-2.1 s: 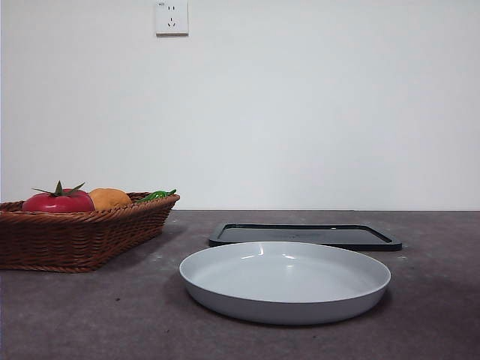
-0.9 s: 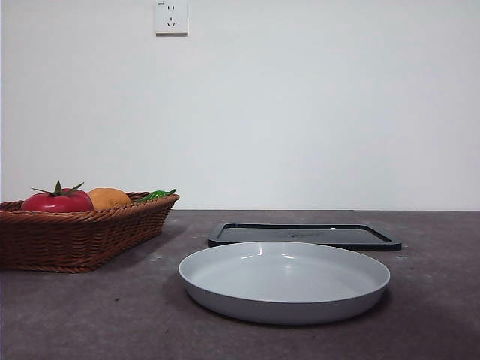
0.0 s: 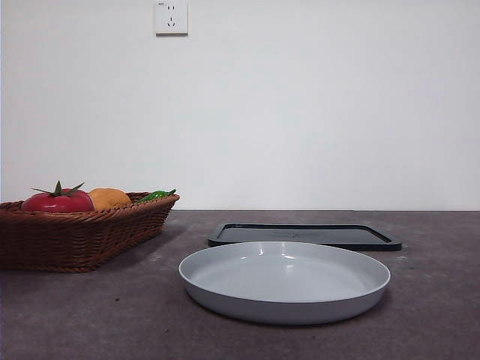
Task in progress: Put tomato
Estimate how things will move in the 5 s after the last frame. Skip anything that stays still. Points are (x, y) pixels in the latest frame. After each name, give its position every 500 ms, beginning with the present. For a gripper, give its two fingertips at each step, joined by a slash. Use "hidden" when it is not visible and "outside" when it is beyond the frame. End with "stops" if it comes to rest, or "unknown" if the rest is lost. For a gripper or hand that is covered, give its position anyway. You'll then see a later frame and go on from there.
red tomato: (58, 218) (58, 218) (58, 218) (58, 218) (58, 218) (57, 219) (58, 208) (76, 168) (203, 132) (271, 222) (276, 249)
left gripper: outside outside outside outside (17, 146)/(81, 125) (36, 201)/(98, 192) (35, 207)/(100, 204) (50, 160)/(112, 160) (177, 129)/(239, 115) (243, 208)/(311, 211) (248, 226)/(315, 230)

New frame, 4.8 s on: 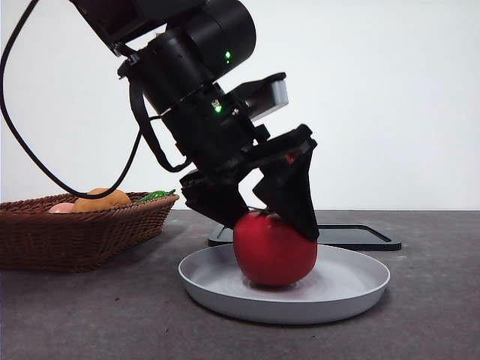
red tomato: (275, 249) (279, 248) (286, 243) (289, 242) (289, 244) (286, 246) (287, 244) (287, 245) (284, 239) (280, 197) (296, 165)
left gripper: (246, 230)/(316, 239) (251, 221)/(315, 219) (224, 142)/(280, 122) (90, 26)/(144, 15) outside outside outside outside outside outside outside
right gripper: outside outside outside outside outside outside (305, 94)/(362, 137) (269, 181)/(338, 196) (241, 239)/(318, 233) (246, 197)/(313, 191) (270, 166)/(321, 163)

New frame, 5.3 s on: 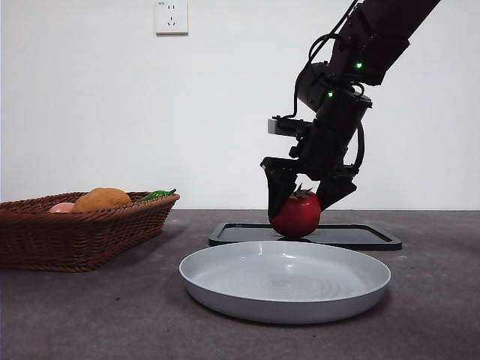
right gripper: (271, 218)/(319, 211) (274, 197)/(325, 194) (305, 79)/(356, 87) (353, 0)/(401, 5) outside outside outside outside outside outside outside

